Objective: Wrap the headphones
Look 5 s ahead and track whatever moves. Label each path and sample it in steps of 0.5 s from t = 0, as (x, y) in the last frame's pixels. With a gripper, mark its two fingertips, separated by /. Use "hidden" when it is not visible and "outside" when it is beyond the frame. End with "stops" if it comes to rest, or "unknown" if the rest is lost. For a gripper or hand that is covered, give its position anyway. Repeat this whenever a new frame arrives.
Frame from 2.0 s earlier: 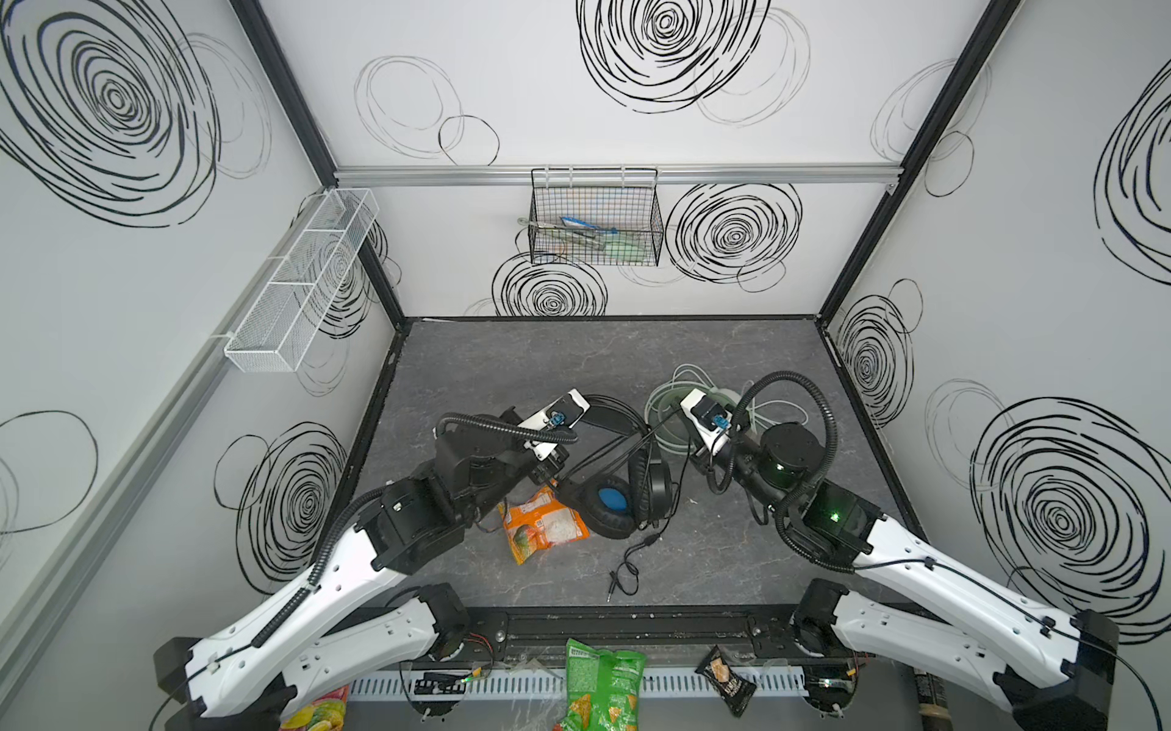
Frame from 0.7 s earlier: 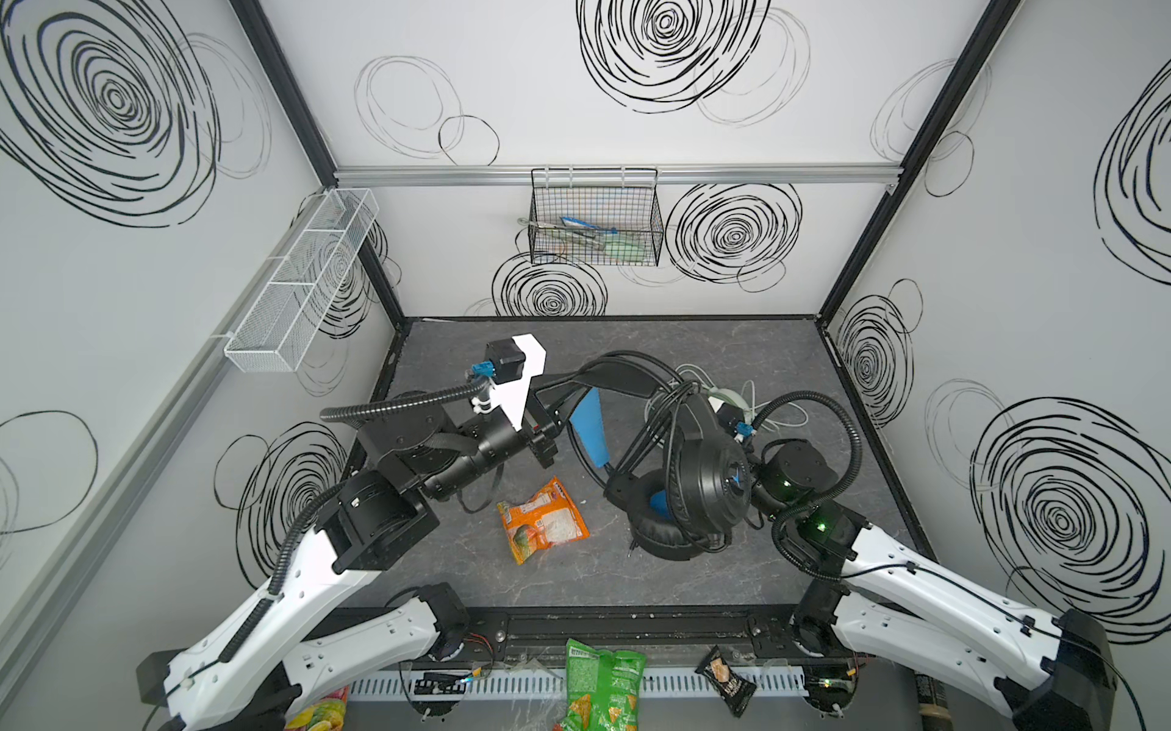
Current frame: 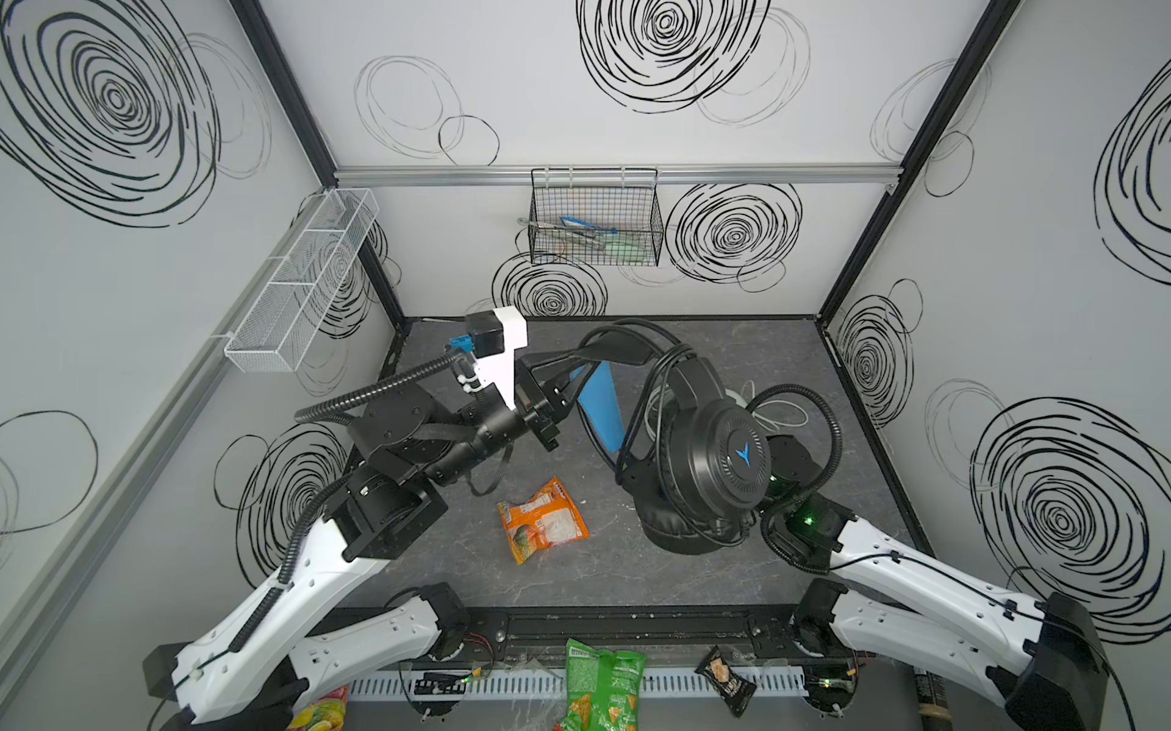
black and blue wired headphones: (670, 437) (681, 393) (659, 352) (634, 314) (613, 323) (595, 336) (595, 378) (597, 428) (595, 455) (601, 472) (605, 478)
robot's left gripper: (598, 351)/(600, 353) (597, 319)/(599, 320) (578, 302)/(580, 303) (533, 282)/(535, 282) (499, 283)/(502, 283) (516, 313)/(519, 314) (540, 339)/(543, 340) (572, 380)/(573, 381) (565, 401)/(566, 403) (566, 413)/(567, 415) (569, 421)/(571, 423)
robot's right gripper: (650, 418)/(653, 414) (638, 428)/(642, 421) (629, 442)/(632, 437) (605, 467)/(605, 466) (576, 488)/(577, 487) (581, 481)/(582, 480) (615, 454)/(616, 453) (624, 451)/(625, 450) (641, 441)/(643, 438) (659, 421)/(662, 417) (668, 417)/(672, 413)

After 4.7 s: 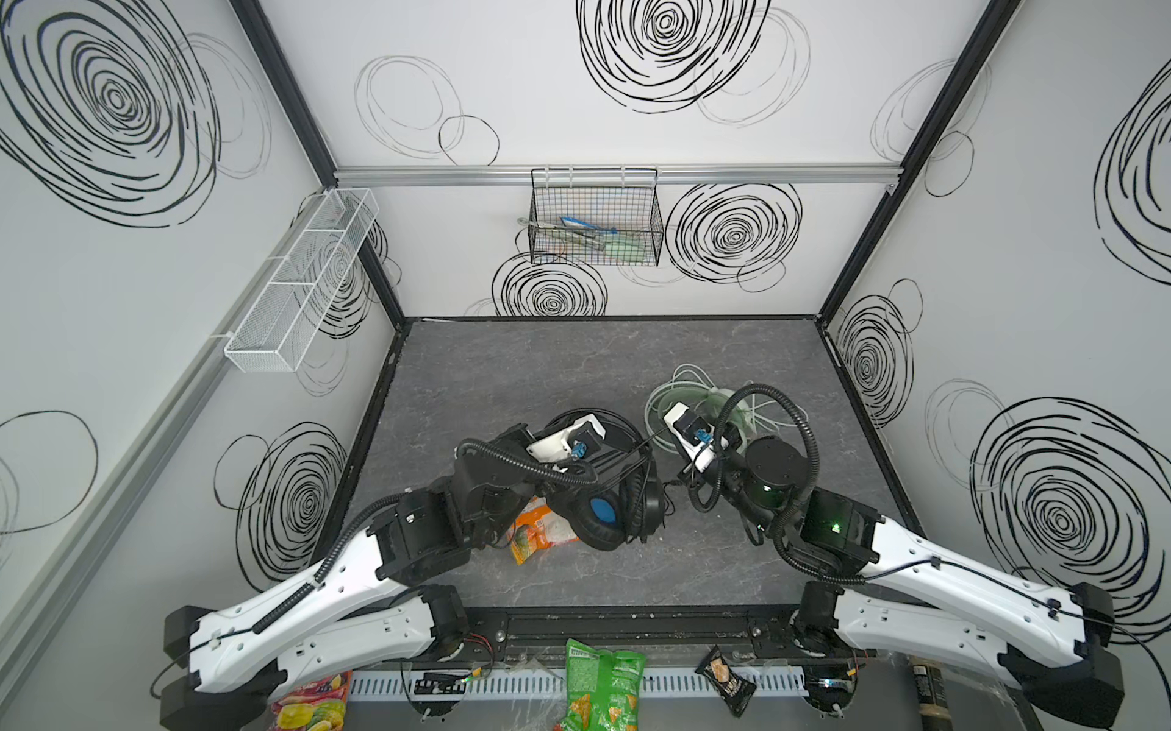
black and blue wired headphones: (604, 479) (607, 477) (617, 478) (631, 476) (643, 468) (651, 459) (656, 448) (654, 424) (651, 396) (658, 374) (659, 350)
robot's left gripper: (569, 420)/(570, 422) (565, 418)/(567, 420) (574, 424)/(575, 426) (575, 400)/(577, 403) (585, 389)/(587, 392) (586, 377)/(588, 379) (587, 371)/(589, 373) (573, 355)/(575, 357) (559, 349)/(561, 350) (582, 344)/(584, 344) (576, 334)/(578, 333)
robot's right gripper: (663, 418)/(666, 415) (671, 417)/(674, 413) (671, 416)/(679, 408) (660, 425)/(668, 417) (655, 435)/(663, 424) (648, 442)/(661, 426) (647, 449)/(657, 436) (648, 450)/(655, 441) (647, 445)/(648, 445) (638, 446)/(639, 445) (630, 448)/(631, 447)

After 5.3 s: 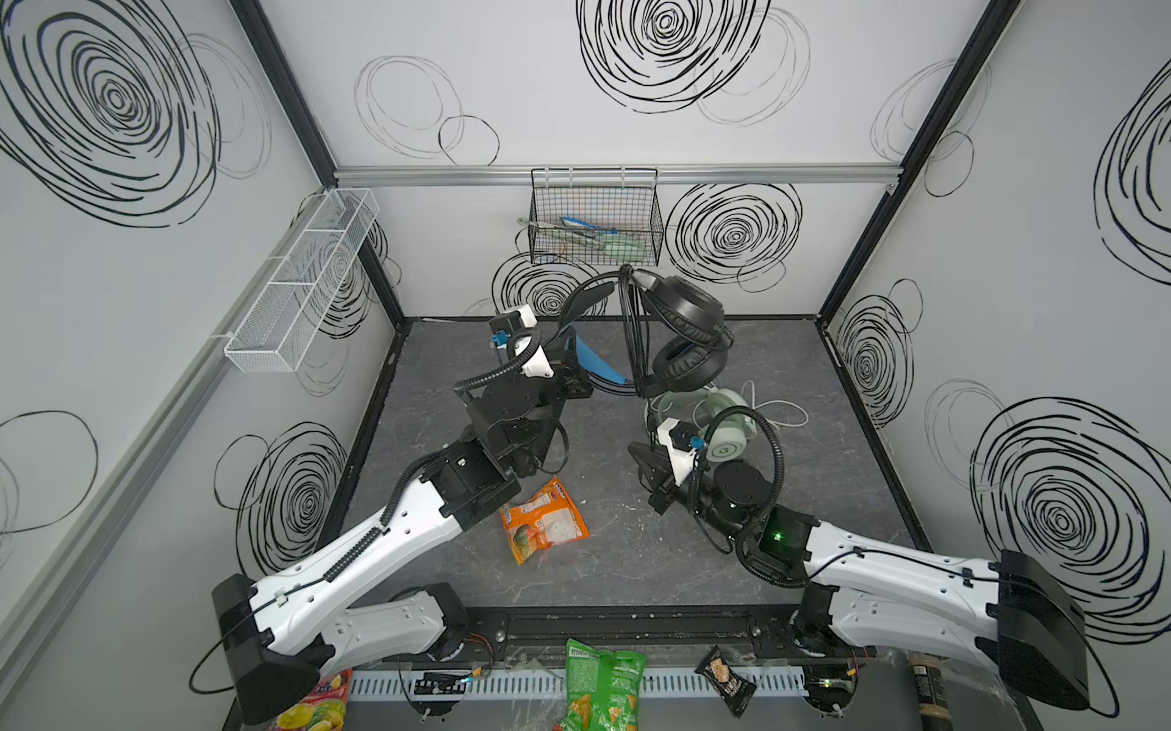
black and blue wired headphones: (650, 333) (643, 343) (636, 383) (630, 413) (620, 436) (608, 453) (603, 462) (601, 466) (600, 464) stops
robot's left gripper: (569, 329)/(571, 329) (569, 332)/(571, 332) (566, 364)/(568, 364) (569, 385)/(571, 386) (570, 400)/(571, 400) (569, 422)/(571, 423) (566, 424)/(567, 425) stops
robot's right gripper: (629, 448)/(629, 448) (621, 450)/(622, 450) (618, 458)/(619, 457) (616, 469)/(617, 468) (613, 474)/(614, 472) (608, 475)/(610, 470) (614, 474)/(615, 470) (626, 468)/(628, 463) (623, 468)/(624, 465) (609, 459)/(609, 458) (604, 451)/(608, 447)

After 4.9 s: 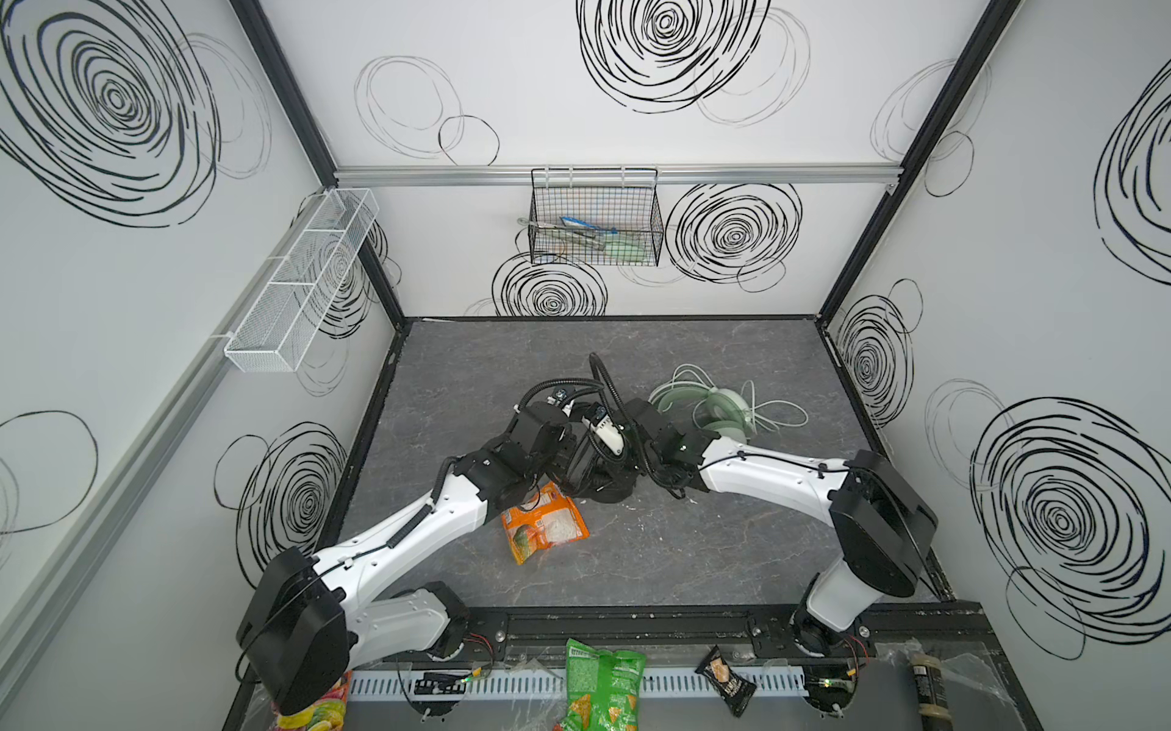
robot's right gripper: (605, 452)/(608, 449) (600, 448)/(606, 442) (602, 446)/(612, 438) (601, 447)/(617, 436) (603, 450)/(624, 436) (611, 453)/(633, 437) (634, 500)/(660, 477) (649, 547)/(676, 528) (642, 543)/(659, 531) (652, 549)/(655, 546) (625, 550)/(627, 548)

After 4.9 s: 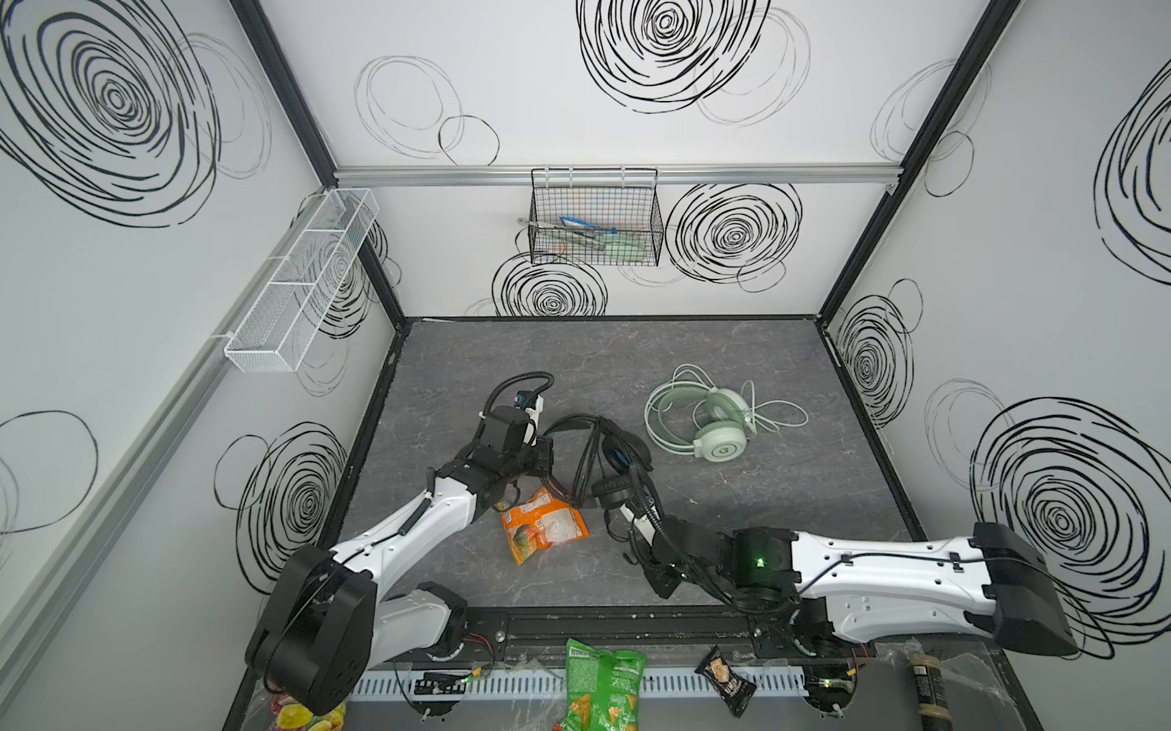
black and blue wired headphones: (597, 461) (593, 450) (595, 426) (595, 441) (595, 457) (595, 475) (595, 473) (593, 470) stops
robot's right gripper: (635, 549)/(637, 547) (622, 564)/(623, 562) (594, 587)/(595, 585) (585, 565)/(586, 563) (631, 470)/(632, 468) (627, 461)/(628, 459) (594, 454)/(595, 452) (605, 460)/(606, 458) (609, 459)/(610, 458) (592, 452)/(593, 451) (594, 454)/(605, 443)

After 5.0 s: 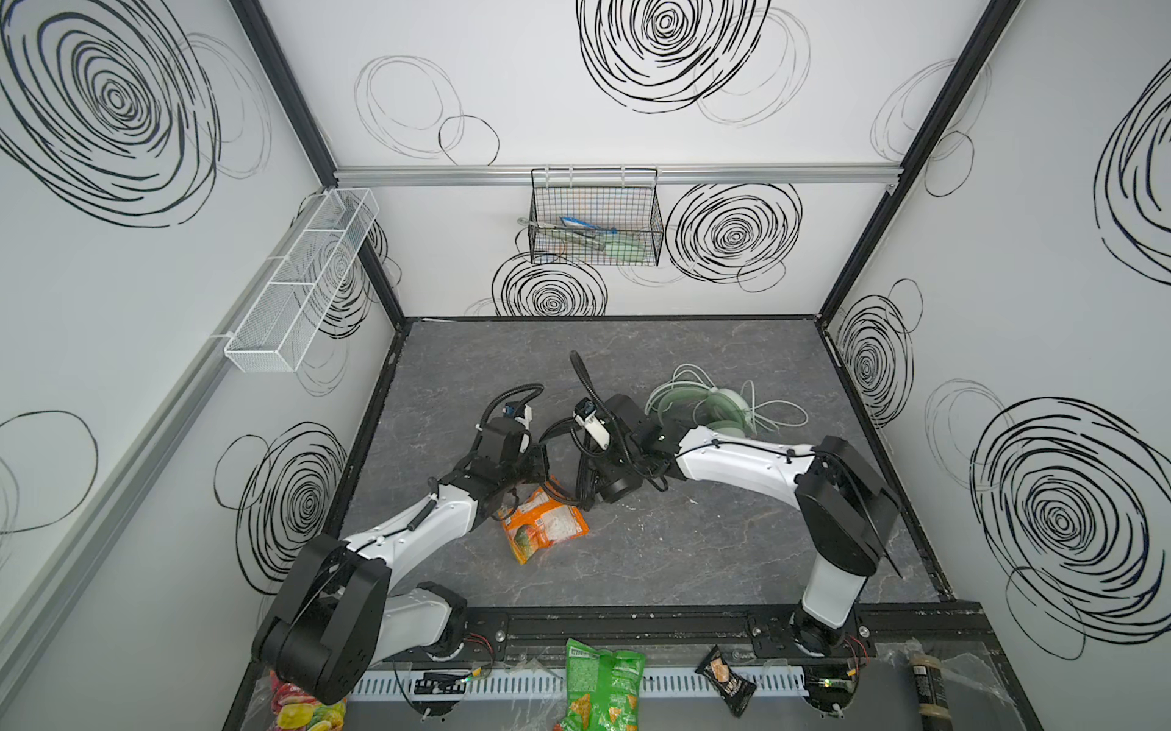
black and blue wired headphones: (591, 461) (591, 457) (585, 428) (575, 389) (568, 372) (562, 369) stops
robot's left gripper: (545, 455)/(547, 455) (545, 455)/(547, 454) (541, 423)/(542, 422) (534, 388)/(536, 387) (529, 365)/(530, 365) (524, 366)/(530, 364) (507, 367)/(535, 360) (498, 370)/(535, 363) (585, 411)/(625, 414) (628, 420)/(669, 422) (640, 415)/(674, 416)
robot's right gripper: (594, 454)/(605, 443) (605, 452)/(620, 436) (632, 410)/(668, 383) (657, 410)/(697, 386) (654, 412)/(693, 388) (654, 412)/(693, 389) (659, 408)/(700, 385) (653, 388)/(692, 364) (660, 391)/(700, 371) (702, 413)/(744, 400) (731, 412)/(771, 404)

